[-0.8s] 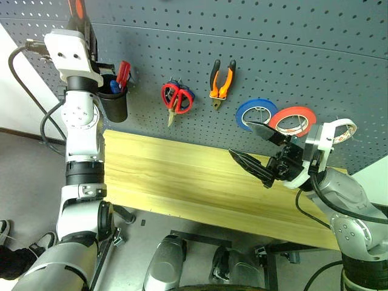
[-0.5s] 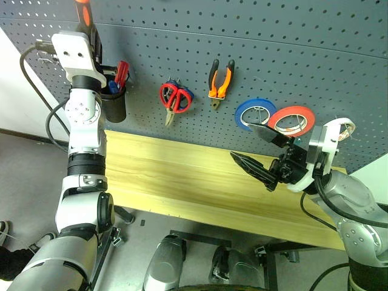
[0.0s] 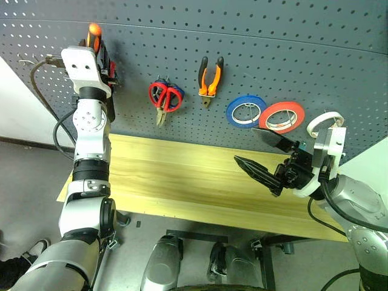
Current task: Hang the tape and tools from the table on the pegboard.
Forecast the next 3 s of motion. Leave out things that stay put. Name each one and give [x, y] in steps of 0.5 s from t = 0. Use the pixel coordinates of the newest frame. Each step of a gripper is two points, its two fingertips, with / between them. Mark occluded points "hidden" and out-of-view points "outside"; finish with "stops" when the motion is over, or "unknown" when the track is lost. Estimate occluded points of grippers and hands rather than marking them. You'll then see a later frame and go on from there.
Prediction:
orange and black screwdriver: [95, 47] [99, 75] [112, 84] [125, 93] [126, 97] stops
left gripper: [83, 39]/[102, 40] [62, 18]/[107, 22] [101, 84]/[134, 92] [139, 150]/[161, 162] [135, 172]/[155, 182] [135, 176]/[155, 184] [140, 179]/[151, 184]
right gripper: [234, 156]/[251, 129] [231, 153]/[249, 126] [236, 156]/[255, 138] [240, 160]/[261, 150] [267, 190]/[288, 186] [270, 194]/[290, 190] [275, 193]/[283, 191]

